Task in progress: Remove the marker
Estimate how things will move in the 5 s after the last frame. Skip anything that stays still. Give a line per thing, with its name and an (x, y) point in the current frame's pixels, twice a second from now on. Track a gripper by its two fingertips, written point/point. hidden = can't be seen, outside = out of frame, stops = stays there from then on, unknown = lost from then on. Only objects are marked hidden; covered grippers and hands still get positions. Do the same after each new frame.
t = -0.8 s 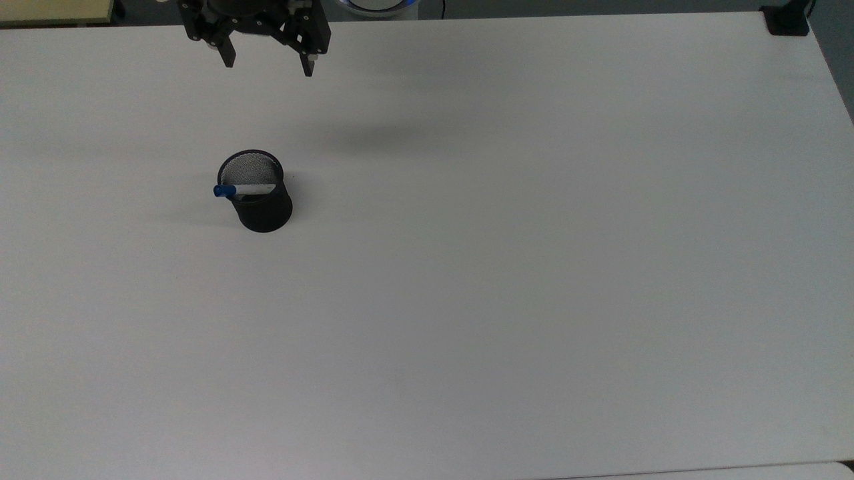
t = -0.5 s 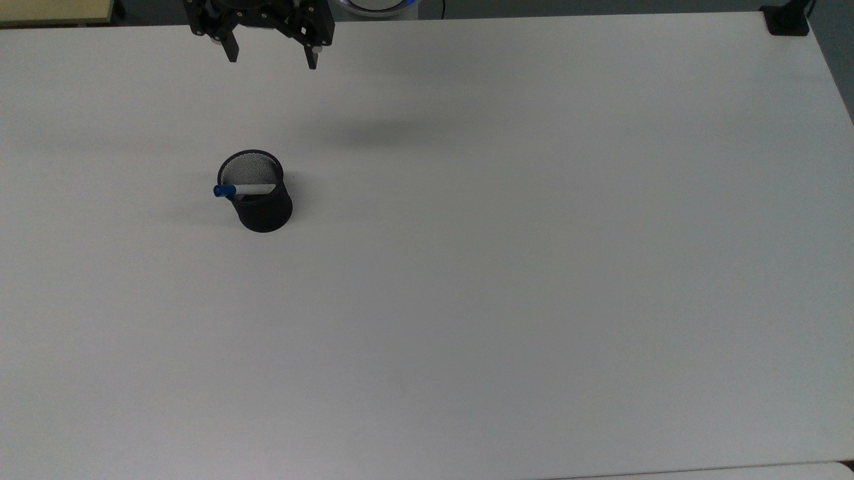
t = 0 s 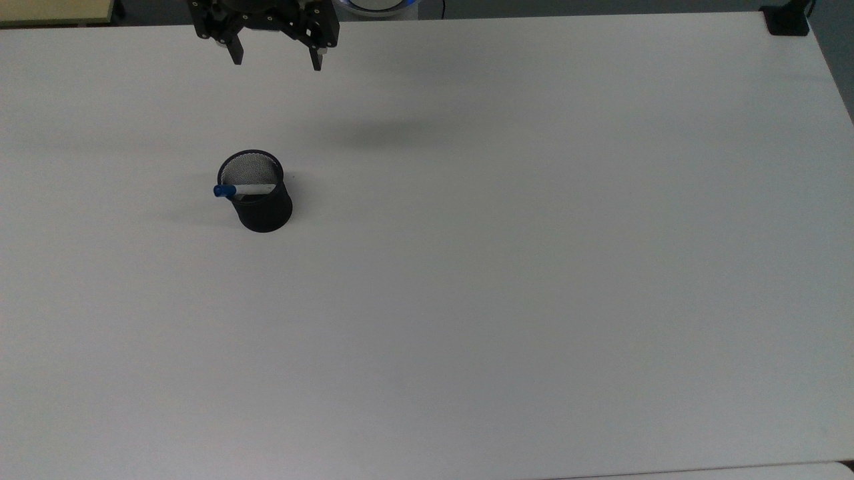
white marker with blue cap: (247, 191) (247, 191) (247, 191) (247, 191) (247, 191) (247, 191) (247, 191) (247, 191) (246, 191) (242, 190) (227, 169)
gripper: (243, 63)/(314, 67) (237, 72)/(308, 76) (215, 117)/(274, 125) (182, 151)/(228, 166) (191, 181)/(225, 197) (209, 198)/(233, 210) (213, 201)/(228, 209) (209, 198)/(233, 211) (215, 199)/(236, 210) (222, 202)/(232, 207) (200, 177)/(211, 182)

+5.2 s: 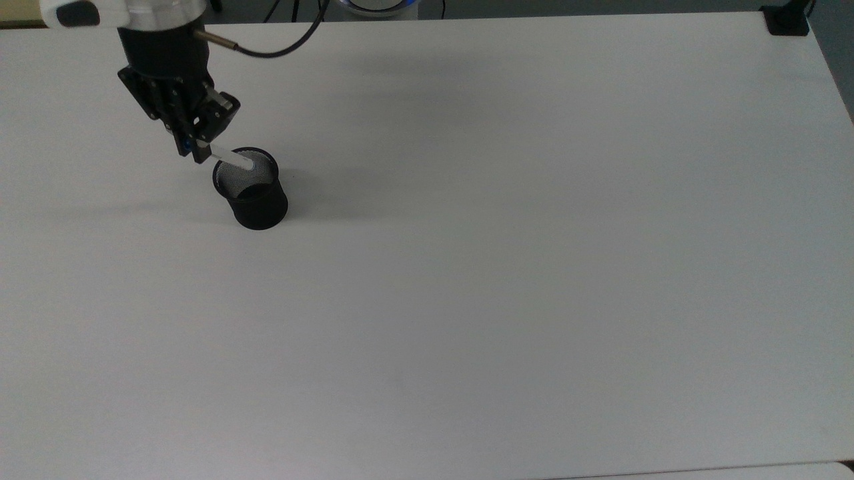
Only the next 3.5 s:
white marker with blue cap: (219, 153) (340, 136) (401, 159) stops
gripper: (190, 155)/(202, 160) (327, 149)/(340, 152) (405, 191)/(416, 191) (418, 186)/(432, 186) (415, 190)/(438, 190) (346, 137)/(407, 142) (258, 68)/(329, 73) (244, 58)/(315, 63)

